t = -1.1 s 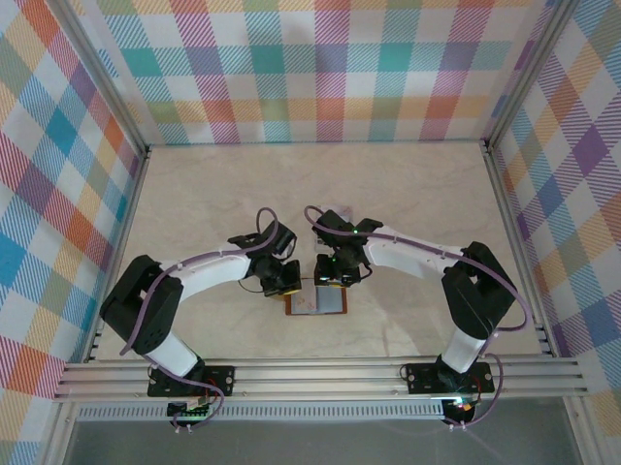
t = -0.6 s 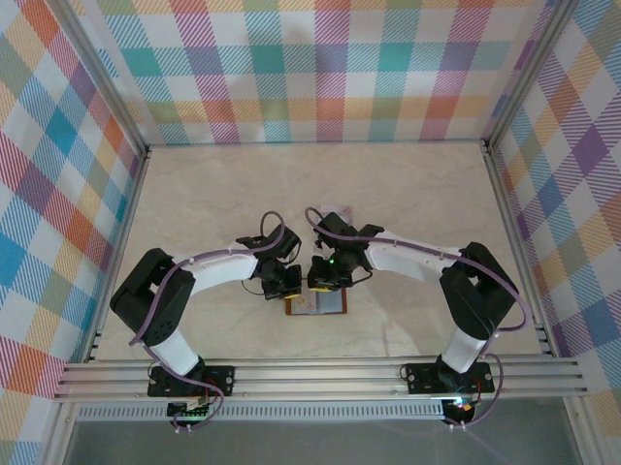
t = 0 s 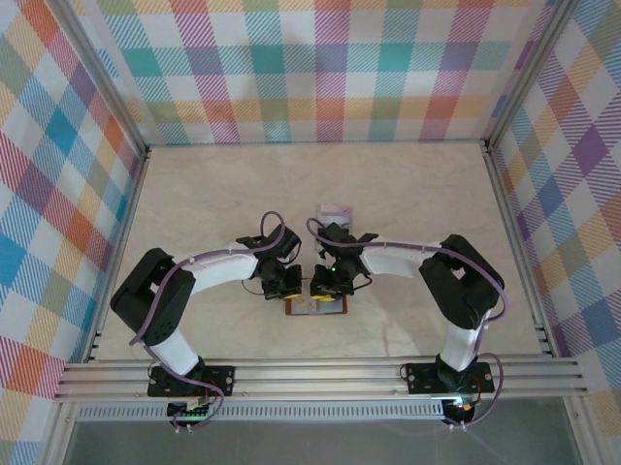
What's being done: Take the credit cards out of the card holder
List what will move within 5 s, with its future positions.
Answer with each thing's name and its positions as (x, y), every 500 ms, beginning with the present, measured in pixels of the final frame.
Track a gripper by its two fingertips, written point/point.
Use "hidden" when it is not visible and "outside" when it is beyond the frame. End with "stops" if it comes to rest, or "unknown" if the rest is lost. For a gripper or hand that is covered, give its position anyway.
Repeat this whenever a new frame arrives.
pale pink credit card: (304, 296) (304, 296) (306, 295) (313, 294) (317, 289) (321, 288) (335, 284) (342, 272) (338, 253) (335, 232) (335, 221)
robot's left gripper: (296, 294)/(297, 294) (296, 294)/(297, 294) (296, 294)/(296, 294) (296, 294)/(296, 294) (295, 294)/(296, 294) (295, 294)/(296, 294) (294, 291)/(295, 291) (292, 285)/(292, 284) (282, 288)/(283, 288) (273, 288)/(277, 287) (270, 291)/(274, 289)
robot's right gripper: (314, 296)/(320, 297) (311, 297)/(315, 298) (314, 296)/(315, 297) (325, 292)/(325, 292) (321, 288)/(324, 289) (323, 288)/(324, 288) (338, 285)/(339, 286) (343, 270)/(344, 270) (343, 254)/(343, 254) (342, 217)/(342, 216) (337, 200)/(337, 199)

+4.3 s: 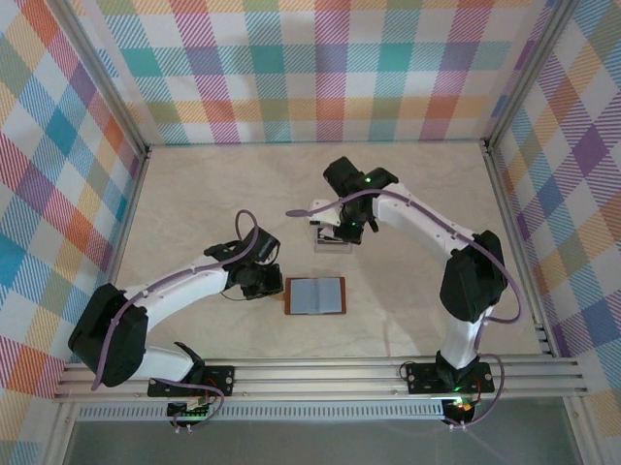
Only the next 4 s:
pale pink credit card: (335, 236) (335, 225) (335, 214) (335, 209) stops
robot's left gripper: (275, 289)/(278, 288) (271, 291)/(275, 289) (270, 291)/(273, 290) (270, 291)/(273, 290) (270, 292)/(273, 291) (258, 285)/(276, 281) (223, 254)/(258, 250) (181, 247)/(215, 238) (183, 236)/(214, 227)
robot's right gripper: (343, 233)/(343, 232) (340, 204)/(340, 203) (338, 205)/(338, 204) (338, 210)/(338, 209) (337, 201)/(337, 194) (350, 197)/(357, 178) (379, 220)/(407, 201) (404, 235)/(436, 231) (408, 226)/(439, 225)

